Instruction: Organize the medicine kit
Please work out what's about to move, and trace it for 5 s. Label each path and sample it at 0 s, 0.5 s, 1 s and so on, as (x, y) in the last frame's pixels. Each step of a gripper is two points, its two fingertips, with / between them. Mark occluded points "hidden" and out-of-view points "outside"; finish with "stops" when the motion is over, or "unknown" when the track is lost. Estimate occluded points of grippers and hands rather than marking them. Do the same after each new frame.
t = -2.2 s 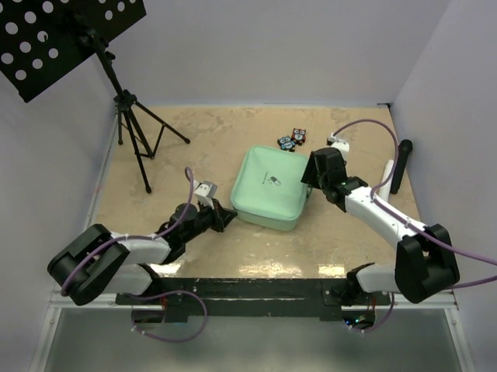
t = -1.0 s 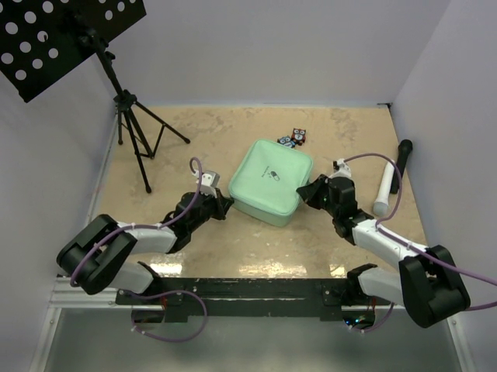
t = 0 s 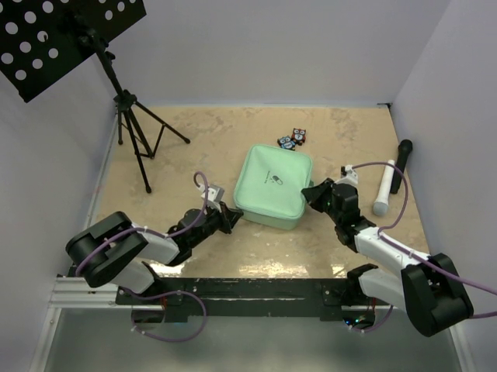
mint green medicine kit case: (273, 186) (270, 189) (267, 192) (263, 192) (264, 190) (267, 189) (268, 191) (261, 196) (251, 201) stops
robot's left gripper: (244, 214)/(244, 214) (253, 221)/(253, 221) (246, 223)/(246, 223) (234, 222)/(234, 222) (237, 220)/(237, 220) (245, 221)/(245, 221) (253, 230)/(253, 230) (264, 241)/(264, 241) (267, 243)/(267, 243) (236, 203)/(250, 212) (199, 205)/(219, 204)
robot's right gripper: (302, 192)/(303, 193) (304, 190)/(305, 190) (295, 196)/(301, 198) (289, 202)/(290, 202) (290, 200)/(290, 200) (294, 197)/(294, 198) (295, 196)/(296, 197) (288, 201)/(288, 201) (281, 209)/(281, 209) (276, 215)/(284, 216) (275, 211)/(283, 212)

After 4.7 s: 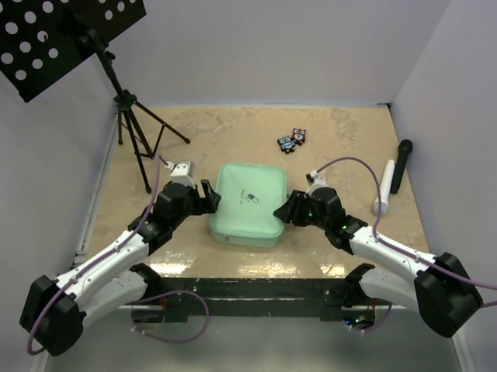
mint green medicine kit case: (249, 205) (250, 198) (251, 192) (253, 189) (256, 187) stops
robot's left gripper: (199, 196)/(220, 196) (210, 208)/(226, 209) (217, 202)/(227, 201) (221, 197)/(230, 197) (220, 196)/(226, 194) (219, 197)/(227, 195) (221, 196)/(227, 195) (221, 196)/(227, 196) (221, 196)/(227, 196) (216, 202)/(230, 200) (223, 215)/(233, 213)
robot's right gripper: (275, 212)/(283, 213) (273, 209)/(281, 210) (275, 182)/(285, 183) (262, 198)/(272, 195) (244, 228)/(255, 223) (238, 227)/(251, 222) (238, 225)/(247, 222) (237, 223)/(241, 222) (239, 222)/(239, 222) stops

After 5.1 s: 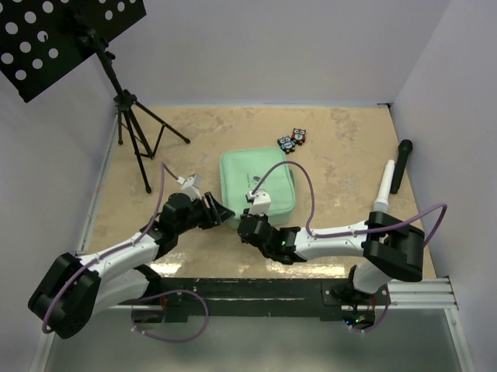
mint green medicine kit case: (257, 187) (268, 189) (266, 191) (261, 191) (257, 190) (261, 188) (265, 188) (265, 188) (265, 188) (269, 187) (278, 190)
robot's left gripper: (225, 215)/(233, 213) (230, 209)/(230, 209) (226, 207)/(226, 207) (218, 204)/(219, 204) (207, 195)/(207, 194) (215, 182)/(215, 181) (204, 170)/(213, 166) (203, 188)/(223, 178) (225, 213)/(246, 203) (235, 205)/(247, 199) (245, 198)/(245, 198)
robot's right gripper: (242, 223)/(242, 223) (243, 222)/(243, 222) (247, 222)/(247, 222) (259, 227)/(259, 227) (264, 229)/(264, 229) (262, 228)/(262, 228) stops

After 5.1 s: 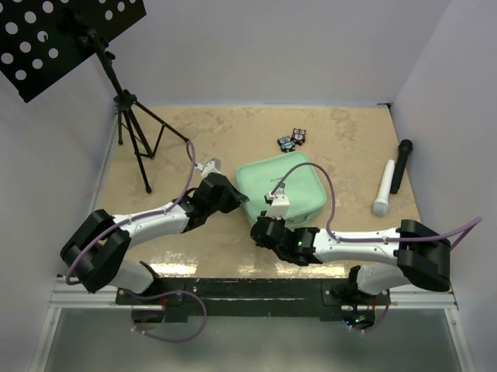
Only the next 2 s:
mint green medicine kit case: (281, 191) (271, 191) (264, 190) (260, 189) (254, 187)
robot's left gripper: (244, 197)/(244, 197) (230, 193)/(230, 193) (223, 189)/(223, 189) (218, 188)/(219, 187) (197, 184)/(215, 177)
robot's right gripper: (258, 228)/(258, 228) (258, 226)/(258, 226) (263, 222)/(264, 222) (260, 221)/(265, 221) (254, 215)/(269, 214)

